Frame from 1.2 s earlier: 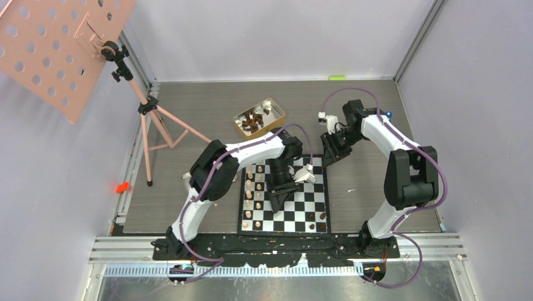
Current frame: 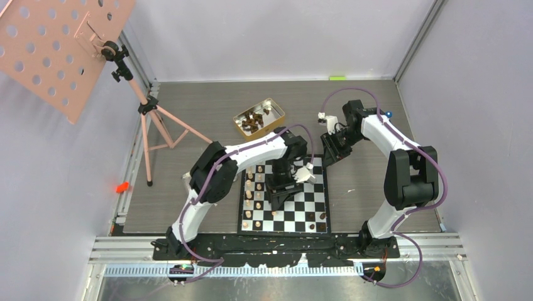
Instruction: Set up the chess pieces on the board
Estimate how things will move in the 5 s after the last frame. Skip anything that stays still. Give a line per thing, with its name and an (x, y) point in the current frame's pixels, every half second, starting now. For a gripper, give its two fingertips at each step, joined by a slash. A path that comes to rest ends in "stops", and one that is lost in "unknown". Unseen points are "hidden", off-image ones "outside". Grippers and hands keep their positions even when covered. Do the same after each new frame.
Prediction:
light wooden chess pawn: (275, 213) (275, 213) (275, 213) hidden hidden hidden hidden hidden hidden hidden (258, 215)
robot's left gripper: (271, 204)/(275, 211) (273, 207)/(276, 216) (274, 209)/(275, 213) (265, 211)/(265, 212) (261, 212)/(261, 214) (260, 213)/(260, 215) (259, 212)/(259, 215) (259, 212)/(260, 215) (259, 211)/(260, 216) (260, 208)/(261, 213) (248, 159)/(253, 168)

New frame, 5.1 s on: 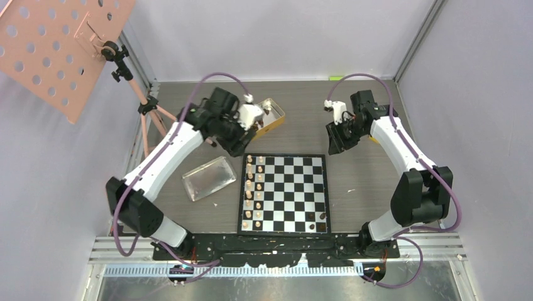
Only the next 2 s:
robot's left gripper: (235, 143)/(243, 154) (197, 129)/(216, 135) (193, 131)/(216, 136) (186, 130)/(210, 134) (183, 128)/(208, 131)
robot's right gripper: (330, 153)/(336, 150) (337, 137)/(355, 131) (350, 138)/(373, 140) (354, 134)/(379, 136) (361, 132)/(387, 132)

